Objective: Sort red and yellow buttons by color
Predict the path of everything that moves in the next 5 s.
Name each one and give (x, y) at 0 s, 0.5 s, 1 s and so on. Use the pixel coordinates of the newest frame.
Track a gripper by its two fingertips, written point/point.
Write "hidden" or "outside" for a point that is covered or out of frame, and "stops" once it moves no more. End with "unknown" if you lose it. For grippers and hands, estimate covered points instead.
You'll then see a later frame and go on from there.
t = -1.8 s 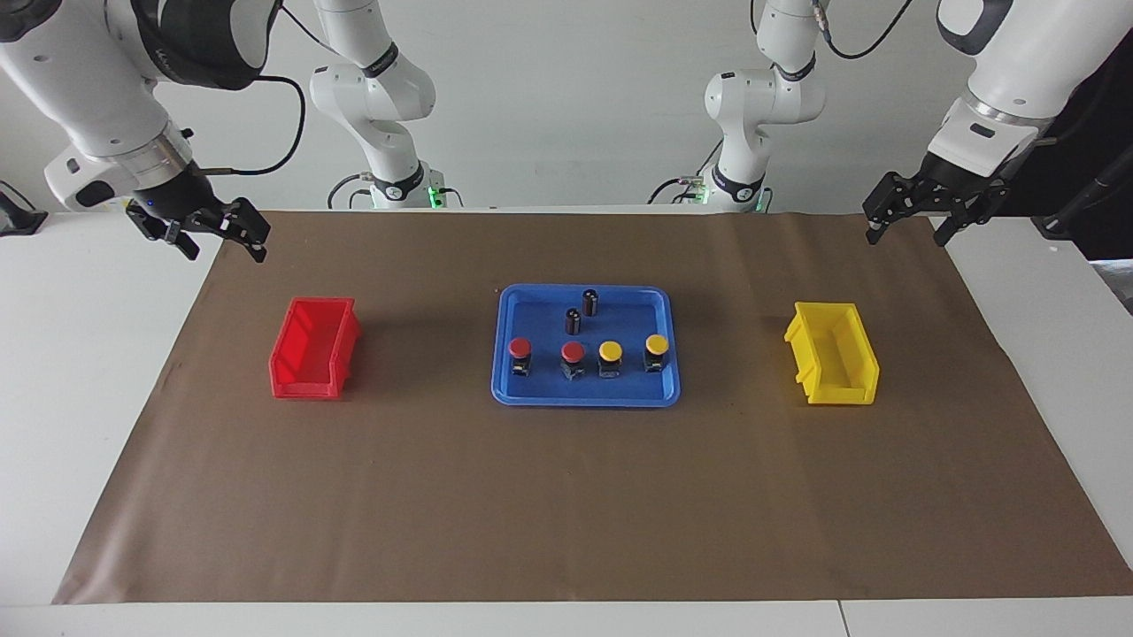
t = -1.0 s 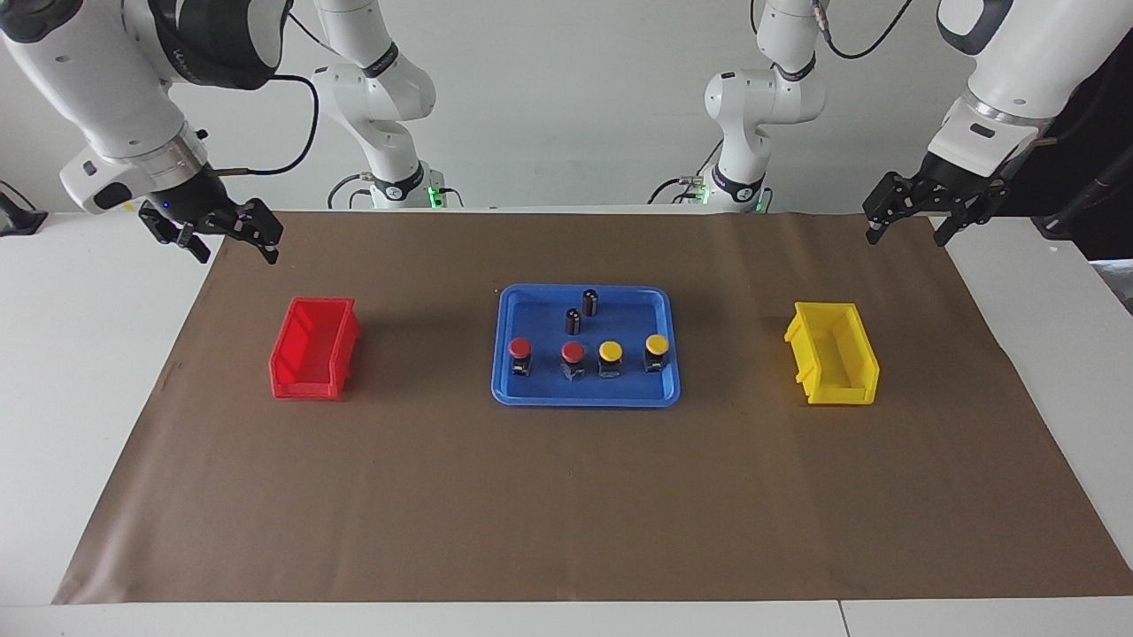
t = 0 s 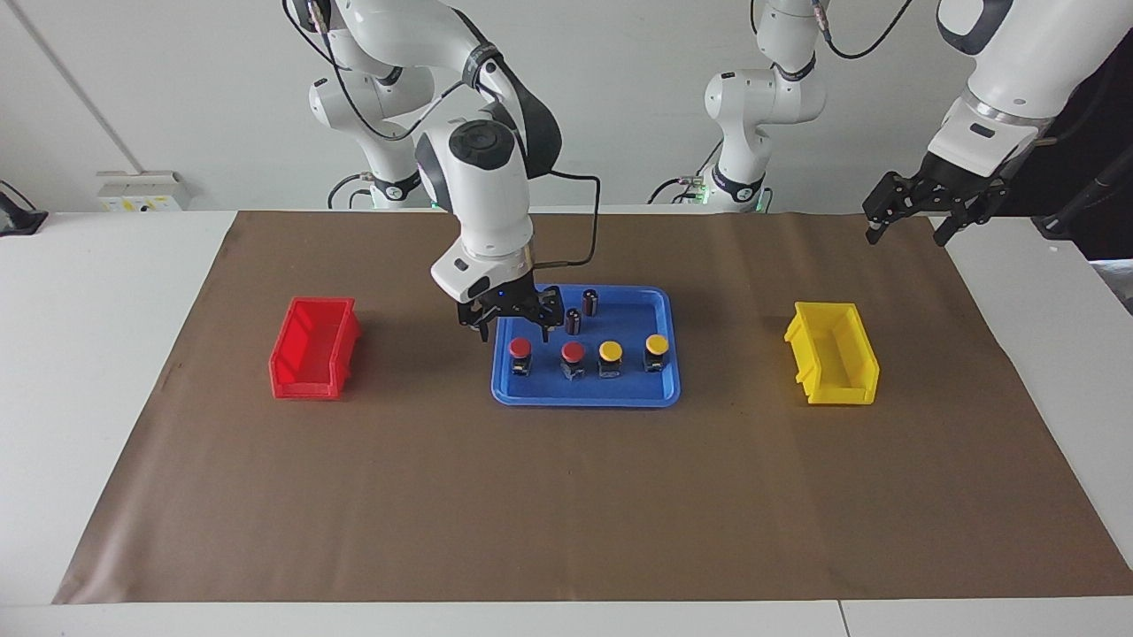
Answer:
red push button: (519, 356) (519, 356) (519, 356) (522, 354) (433, 345) (345, 335) (310, 330) stops
yellow push button: (655, 352) (655, 352) (655, 352) (655, 352) (655, 352) (655, 352) (655, 352) (658, 348) (725, 314) (808, 300) (842, 323)
robot's left gripper: (875, 239)/(938, 240) (875, 239)/(938, 240) (874, 239)/(937, 240) (849, 238)/(912, 241) (707, 304)/(758, 301) (642, 347)/(683, 344) (639, 346)/(679, 343) (648, 348)/(668, 346) (700, 300)/(723, 299) (832, 291)/(854, 291) (839, 318)/(860, 317)
robot's right gripper: (487, 341)/(541, 341) (492, 349)/(540, 349) (500, 358)/(536, 358) (514, 355)/(535, 355) (392, 333)/(417, 330) (290, 334)/(313, 329) (303, 333)/(325, 328) (304, 330)/(325, 326) (289, 327)/(330, 318) (374, 312)/(432, 305) (539, 349)/(592, 350)

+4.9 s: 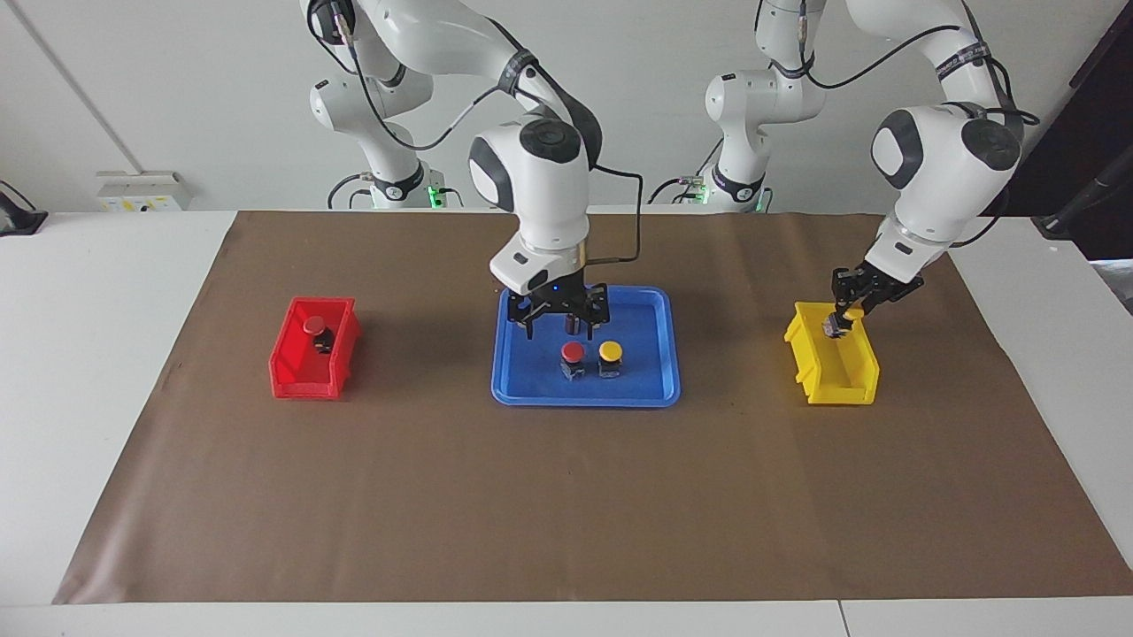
red push button: (572, 361) (572, 361) (572, 361) (572, 361) (494, 348) (349, 344) (285, 351) (300, 354) (309, 358) stops
yellow push button: (843, 322) (837, 327) (831, 331) stops
yellow push button: (609, 359) (609, 359) (609, 359) (609, 359) (609, 359) (609, 359) (609, 359) (609, 359) (610, 359) (625, 351) (740, 349)
robot's left gripper: (842, 312)/(864, 312) (824, 329)/(844, 328) (827, 330)/(859, 330) (875, 258)/(933, 259) (895, 225)/(959, 227) (723, 301)/(779, 303) (597, 335)/(647, 338) (579, 348)/(623, 348) (594, 355)/(622, 355) (615, 349)/(638, 348) (785, 334)/(810, 334)
robot's right gripper: (533, 337)/(587, 338) (539, 367)/(587, 369) (543, 363)/(588, 364) (549, 359)/(591, 359) (532, 355)/(554, 355) (285, 330)/(311, 325) (272, 354)/(296, 348) (284, 358)/(307, 352) (299, 363)/(322, 357) (293, 364)/(322, 356) (244, 319)/(304, 304)

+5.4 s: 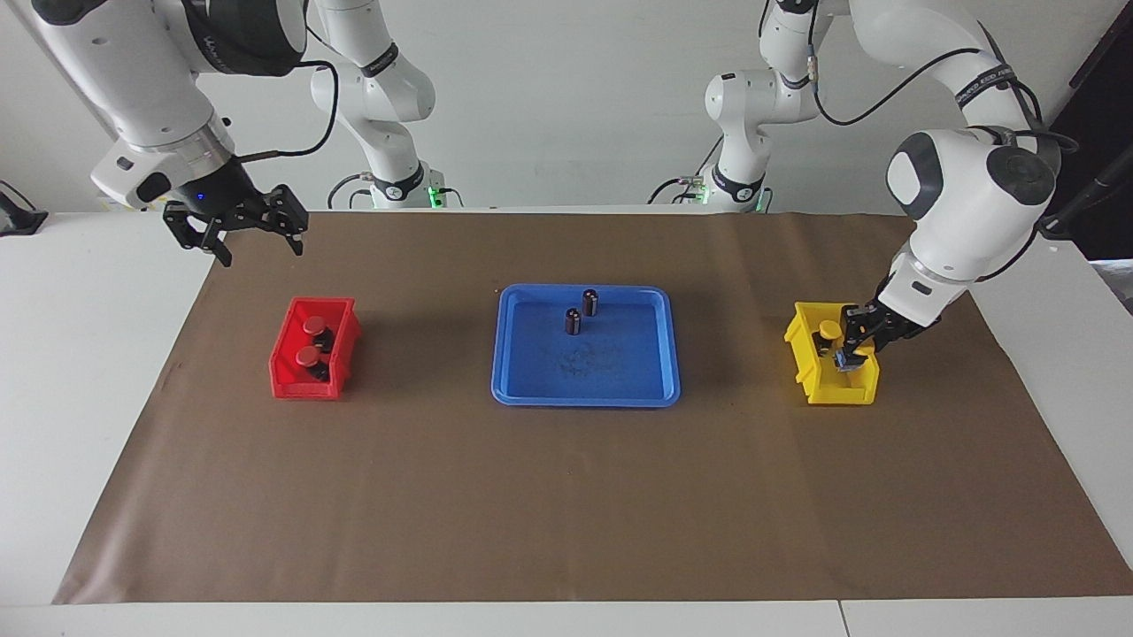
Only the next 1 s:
robot's left gripper: (850, 349)/(874, 349) (845, 354)/(867, 353) (833, 362)/(855, 361)
robot's right gripper: (228, 261)/(294, 251) (191, 257)/(254, 254) (193, 256)/(256, 253)

